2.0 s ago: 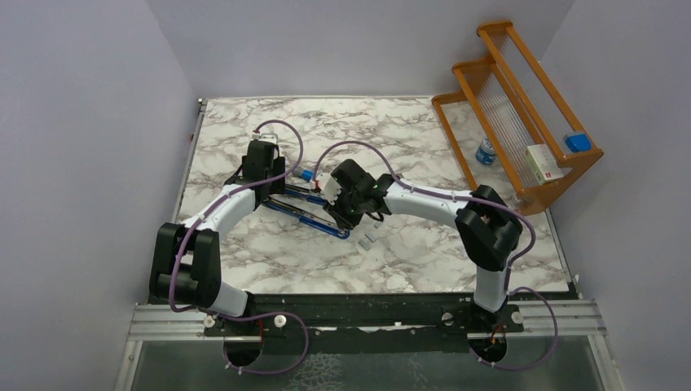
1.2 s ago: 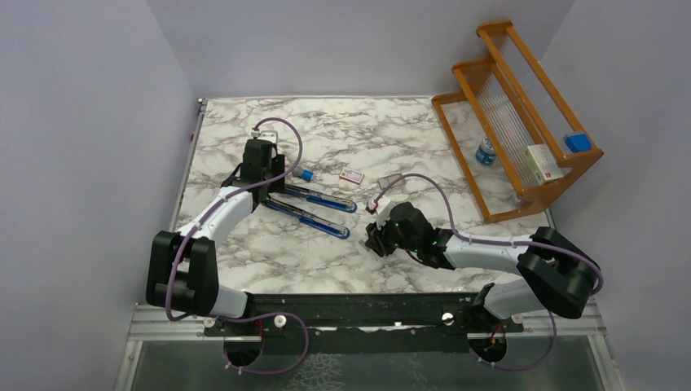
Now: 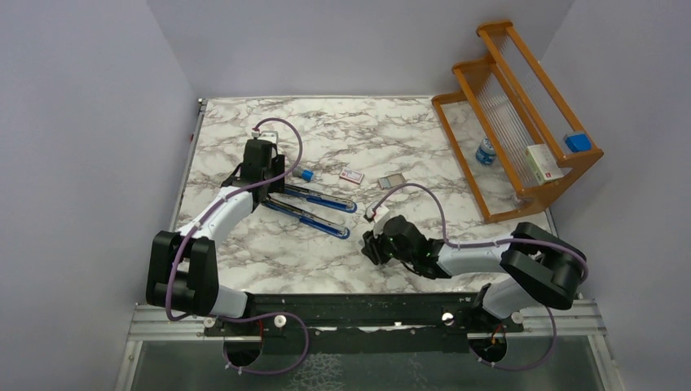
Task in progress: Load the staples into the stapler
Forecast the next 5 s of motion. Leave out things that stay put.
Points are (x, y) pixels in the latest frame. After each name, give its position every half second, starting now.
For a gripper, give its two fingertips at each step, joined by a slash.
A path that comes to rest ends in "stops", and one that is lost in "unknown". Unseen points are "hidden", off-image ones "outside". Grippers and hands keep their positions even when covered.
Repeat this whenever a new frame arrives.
wide silver staple strip: (364, 245) (362, 245) (356, 249) (335, 250) (305, 248) (300, 253) (299, 253) stops
robot's right gripper: (362, 249)/(369, 243) (361, 247)/(366, 243) (360, 247)/(362, 246) (332, 248)/(333, 246) (306, 250)/(307, 248) (300, 255)/(301, 248) (302, 258)/(303, 250) (301, 258)/(302, 252) (302, 256)/(302, 251) stops

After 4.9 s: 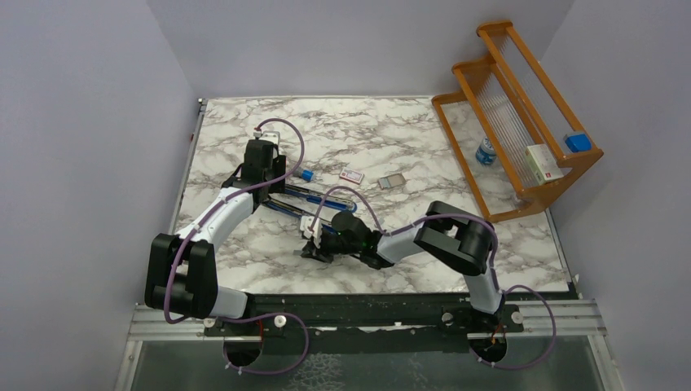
wide silver staple strip: (298, 253) (297, 225) (323, 212) (320, 216) stops
robot's right gripper: (302, 252)/(303, 250) (301, 224)/(301, 221) (324, 211)/(326, 209) (324, 214)/(325, 212) (323, 217)/(324, 214) (323, 218)/(324, 215) (324, 221)/(325, 218) (325, 222)/(326, 220) (326, 223)/(327, 221) (324, 225)/(327, 220) (321, 219)/(325, 213)

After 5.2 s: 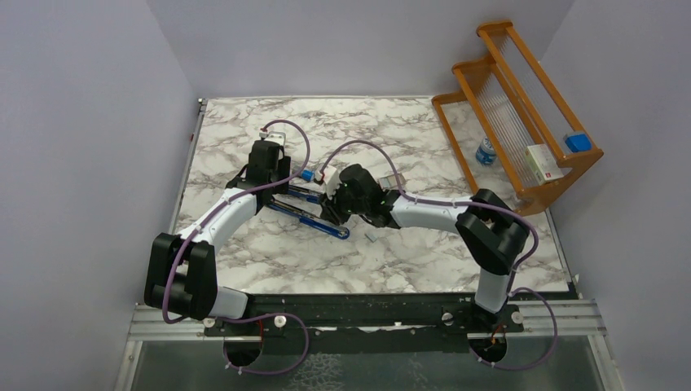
wide silver staple strip: (321, 219) (321, 219) (323, 221) (332, 226) (336, 228) (336, 228) (336, 228) hidden hidden hidden hidden
thin silver staple strip: (369, 238) (369, 238) (369, 238) (369, 238) hidden hidden (369, 238) (349, 233) (312, 236) (294, 248) (293, 251)
robot's right gripper: (321, 216)/(325, 210) (319, 218)/(323, 212) (320, 219)/(324, 213) (334, 226)/(338, 219) (365, 234)/(373, 227) (366, 235)/(375, 228) (369, 235)/(373, 232) (360, 219)/(363, 216) (307, 244)/(308, 241) (293, 251)/(293, 246) (293, 256)/(294, 246)

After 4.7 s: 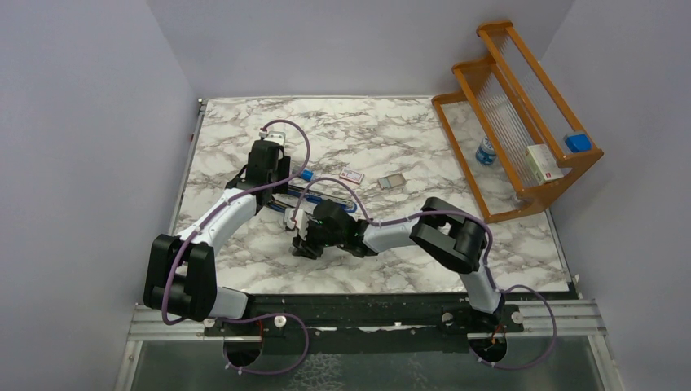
thin silver staple strip: (293, 251) (294, 251) (294, 251) (294, 251) (294, 250) (295, 249) (301, 229) (319, 208) (328, 199) stops
robot's right gripper: (292, 254)/(294, 246) (294, 257)/(296, 247) (296, 256)/(297, 248) (296, 254)/(297, 247) (298, 251)/(299, 247) (297, 251)/(298, 248) (299, 235)/(299, 232) (330, 199)/(331, 196) stops

